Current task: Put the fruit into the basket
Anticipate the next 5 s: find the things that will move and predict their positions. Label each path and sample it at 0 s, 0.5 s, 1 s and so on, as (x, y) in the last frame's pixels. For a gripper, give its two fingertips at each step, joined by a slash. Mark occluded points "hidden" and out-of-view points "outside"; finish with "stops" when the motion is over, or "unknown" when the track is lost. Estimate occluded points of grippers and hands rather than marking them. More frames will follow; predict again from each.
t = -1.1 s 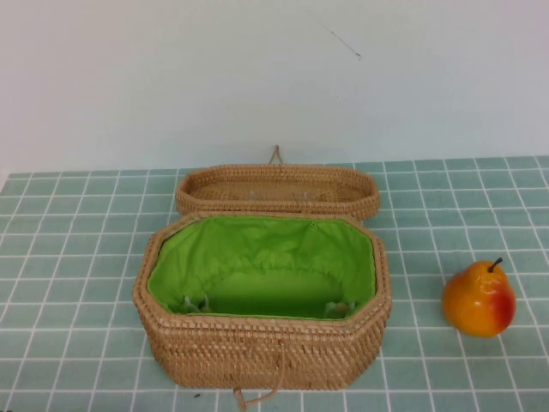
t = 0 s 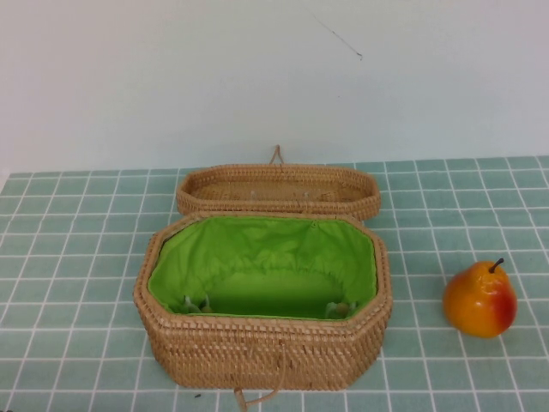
orange-red pear: (479, 299) (479, 299) (479, 299) (479, 299) (479, 299) (479, 299) (436, 177) (336, 190) (292, 282) (293, 293) (293, 293)
black robot gripper: outside outside (504, 235)/(526, 226) (489, 236)/(510, 227) (479, 242)/(497, 235) (479, 251)/(494, 246) (436, 127)/(447, 115) (313, 140)/(318, 129) (259, 245)/(265, 235) (278, 216)/(289, 201) (379, 88)/(388, 75)

